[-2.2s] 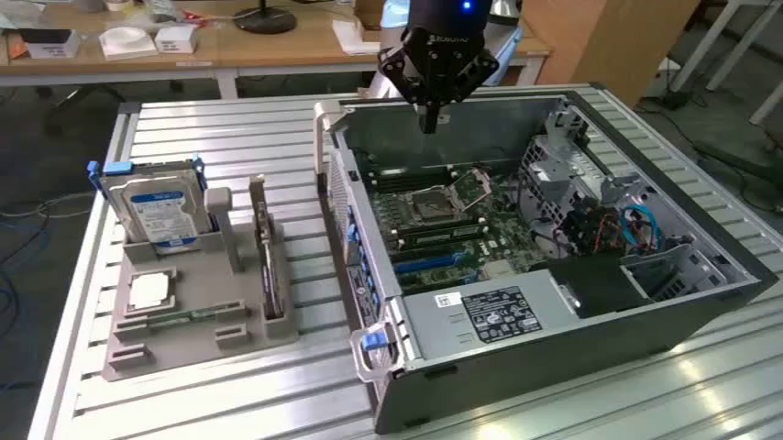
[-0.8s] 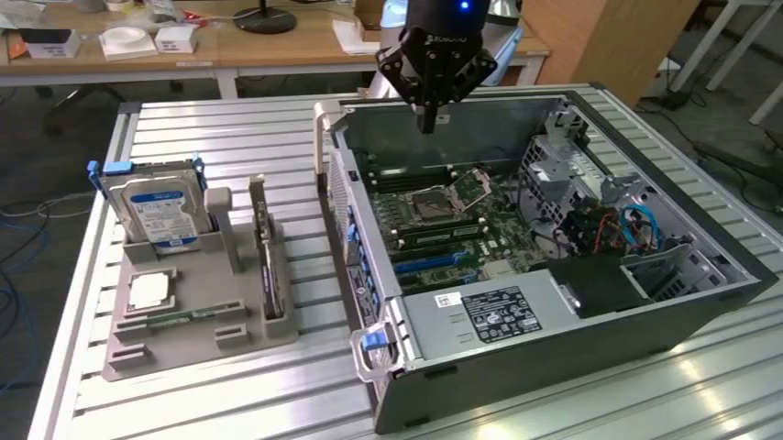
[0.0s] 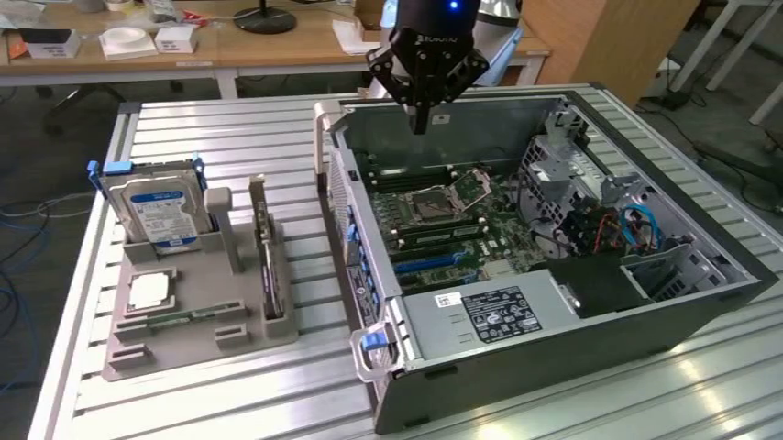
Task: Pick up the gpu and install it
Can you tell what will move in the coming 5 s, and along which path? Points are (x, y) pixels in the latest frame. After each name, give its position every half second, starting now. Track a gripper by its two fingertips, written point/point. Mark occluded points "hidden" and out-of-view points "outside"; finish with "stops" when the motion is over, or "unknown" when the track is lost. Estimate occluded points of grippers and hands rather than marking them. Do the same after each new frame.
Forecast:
gripper: (415, 133)/(415, 133) (410, 133)/(409, 133) (404, 134)/(404, 134) (398, 135)/(398, 135) (393, 135)/(393, 135) (387, 136)/(387, 136) (382, 137)/(382, 137) (377, 137)/(377, 138) (371, 138)/(371, 138) (366, 139)/(366, 139) (362, 140)/(362, 140)

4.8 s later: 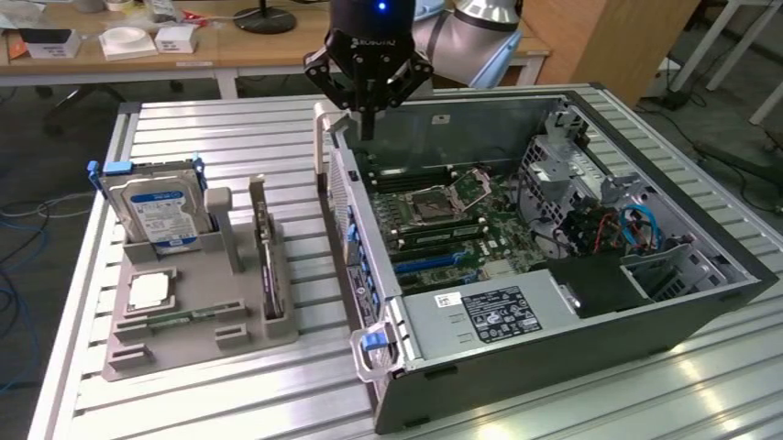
gripper: (364, 140)/(364, 140) (358, 140)/(358, 140) (351, 141)/(351, 141) (344, 142)/(344, 142) (338, 143)/(337, 143) (331, 144)/(331, 144) (324, 145)/(324, 145) (317, 146)/(317, 146) (310, 147)/(310, 147) (303, 148)/(303, 148) (296, 149)/(296, 149)

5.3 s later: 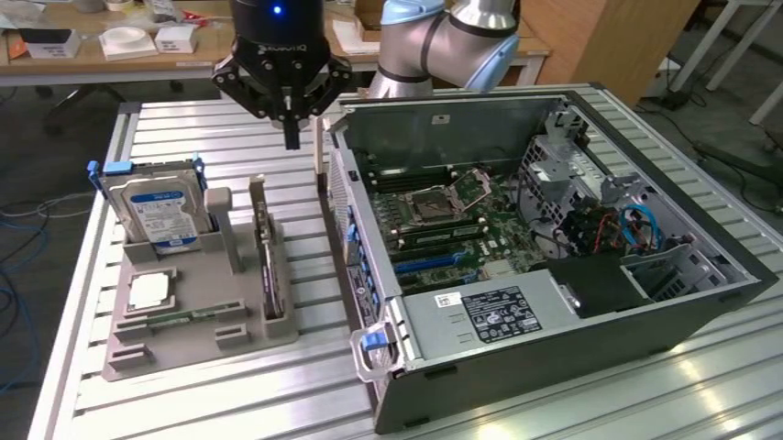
gripper: (292, 149)/(292, 149) (284, 150)/(284, 150) (277, 151)/(276, 151) (270, 152)/(270, 152) (263, 153)/(263, 153) (257, 154)/(257, 154) (250, 155)/(250, 155) (245, 156)/(244, 156) stops

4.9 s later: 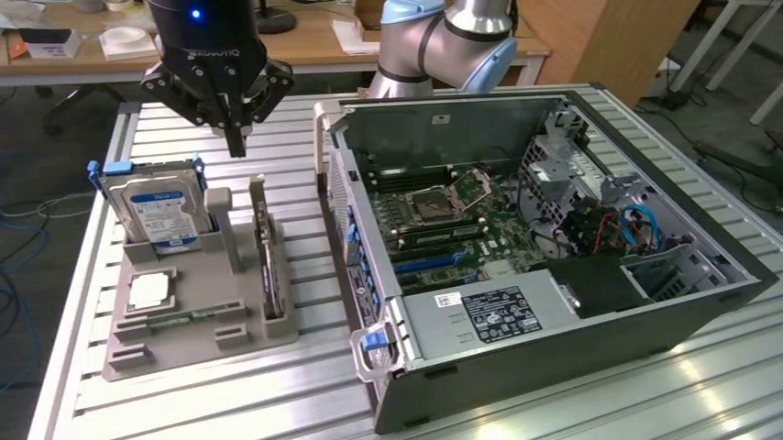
gripper: (239, 157)/(239, 157) (239, 157)/(239, 157) (247, 157)/(231, 158) (252, 156)/(226, 158) stops

